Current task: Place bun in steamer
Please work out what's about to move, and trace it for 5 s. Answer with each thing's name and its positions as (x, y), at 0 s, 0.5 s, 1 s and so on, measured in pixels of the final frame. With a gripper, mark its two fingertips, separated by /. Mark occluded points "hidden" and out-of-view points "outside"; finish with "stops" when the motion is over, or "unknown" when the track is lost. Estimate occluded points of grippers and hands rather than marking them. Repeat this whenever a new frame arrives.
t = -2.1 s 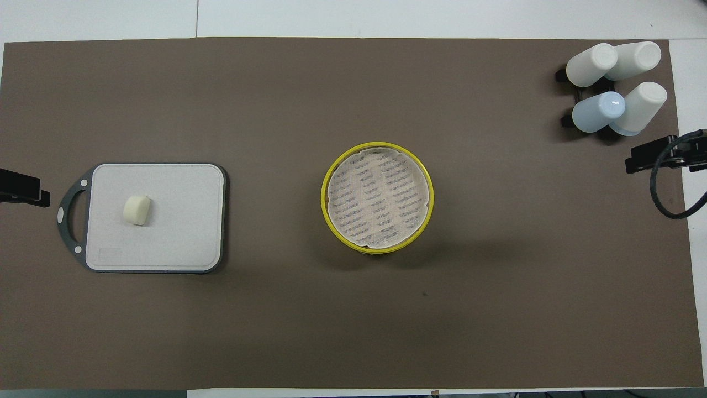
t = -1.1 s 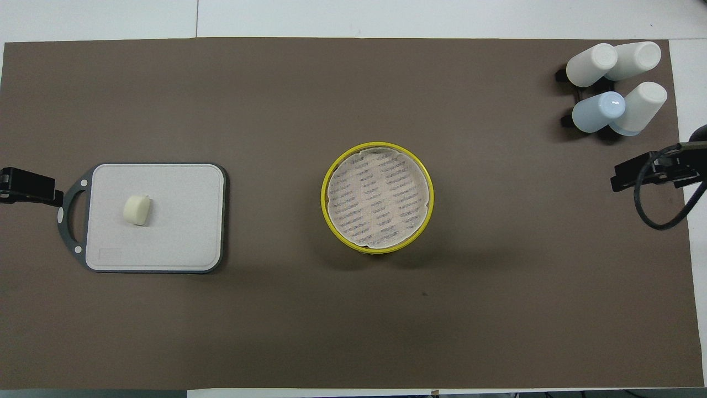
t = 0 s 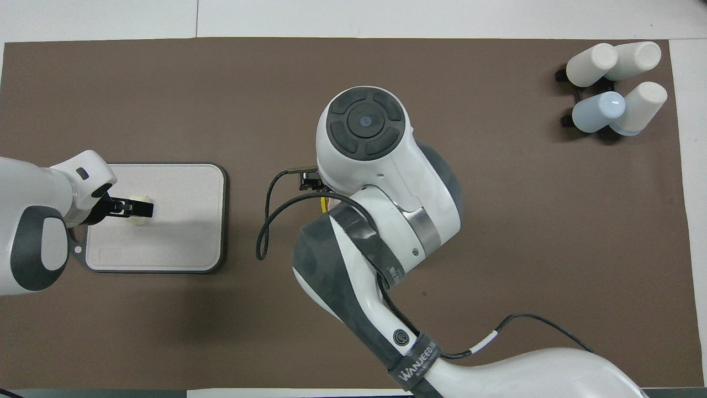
small white bun: (137, 210) (137, 210) (137, 210) (137, 210) (137, 210) (179, 203) (231, 195) (284, 187) hidden hidden hidden
yellow-rimmed steamer lid with white liner: (378, 197) (378, 197) (378, 197) (378, 196) (378, 196) (428, 185) (489, 172) (551, 159) (564, 155) (557, 157) (556, 157)
robot's left gripper: (146, 210)/(105, 208) (147, 209)/(108, 205) (157, 210)/(120, 205) (154, 207)/(122, 204) (143, 206)/(136, 205) (131, 197)/(125, 196) (134, 168)/(127, 169) (261, 169)/(254, 172) (357, 196)/(350, 198) (375, 201)/(355, 207) (386, 202)/(348, 213)
robot's right gripper: (371, 182)/(323, 185) (352, 187)/(308, 190) (342, 200)/(300, 205) (340, 202)/(309, 206) (331, 203)/(320, 204) (328, 203)/(323, 204) (360, 190)/(355, 191) (476, 179)/(470, 181) (494, 177)/(488, 179) stops

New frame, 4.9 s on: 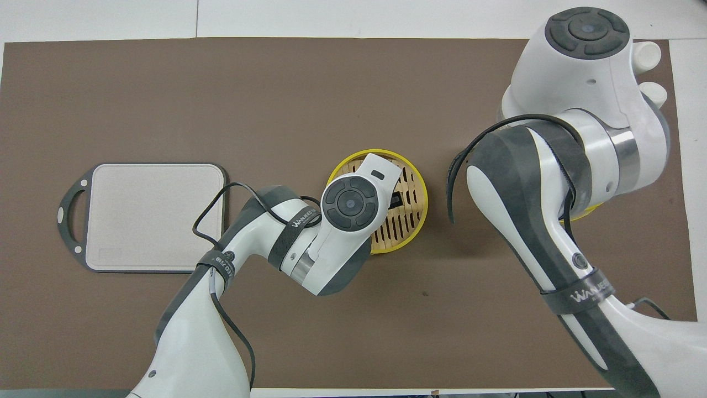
yellow-rimmed steamer lid with white liner: (557, 157) (555, 157) (479, 156) (399, 186) (378, 191) (376, 193) stops
robot's left gripper: (386, 202)/(348, 213) (329, 186)/(286, 198) (118, 174)/(64, 188) (71, 192)/(14, 201) (62, 192)/outside (61, 185)/outside stops
robot's right gripper: (497, 175)/(492, 177) (496, 174)/(491, 176) (419, 172)/(413, 174) (344, 195)/(339, 196) (323, 201)/(318, 202) (328, 198)/(324, 199) (327, 200)/(323, 201) (328, 204)/(323, 205) (329, 211)/(324, 212) (328, 205)/(324, 205) (330, 201)/(316, 202)

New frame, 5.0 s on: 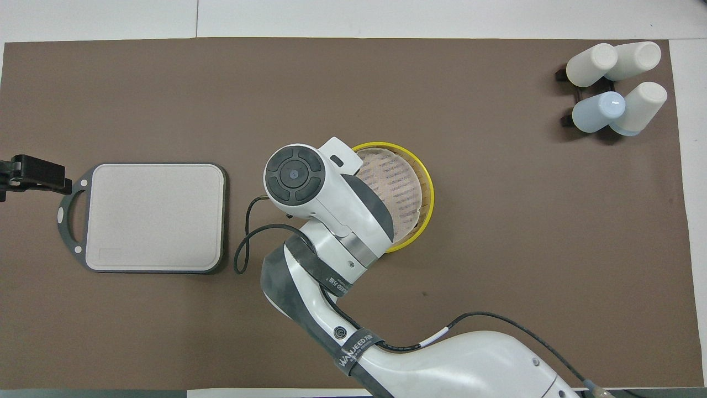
robot's right gripper: (330, 201)/(316, 202) (359, 178)/(314, 178) (515, 158)/(459, 162) (628, 175)/(569, 181) (632, 176)/(574, 182) (641, 177)/(584, 183) (660, 179)/(603, 183) (661, 183)/(604, 187) (664, 176)/(606, 180) (668, 177)/(611, 180) (670, 177)/(612, 180)

